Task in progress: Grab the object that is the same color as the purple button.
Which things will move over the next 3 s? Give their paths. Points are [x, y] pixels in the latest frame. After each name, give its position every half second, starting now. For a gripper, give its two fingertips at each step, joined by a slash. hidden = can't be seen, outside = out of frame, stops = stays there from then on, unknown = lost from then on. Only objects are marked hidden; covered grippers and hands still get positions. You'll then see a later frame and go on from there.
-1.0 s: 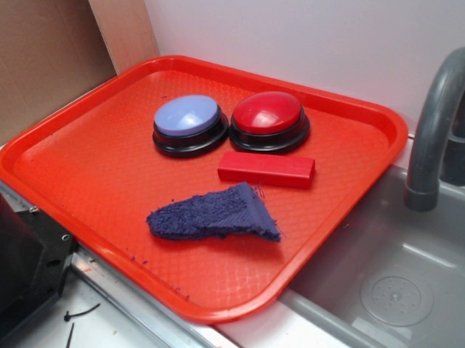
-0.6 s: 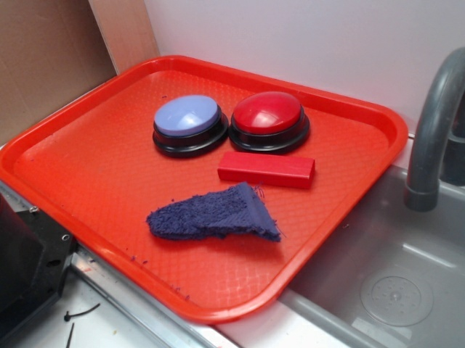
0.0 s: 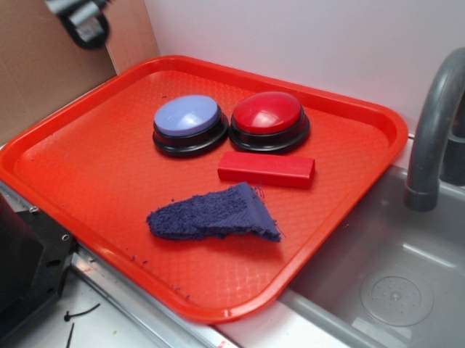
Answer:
dark purple cloth: [214, 215] [214, 215] [214, 215] [214, 215] [213, 214] [204, 209] [181, 199]
robot's right gripper: [84, 8]/[105, 34] [196, 88]/[213, 125] [228, 143]/[237, 185] [222, 199]/[226, 243] [222, 210]/[229, 251] [209, 214]/[215, 240] [168, 178]/[180, 202]

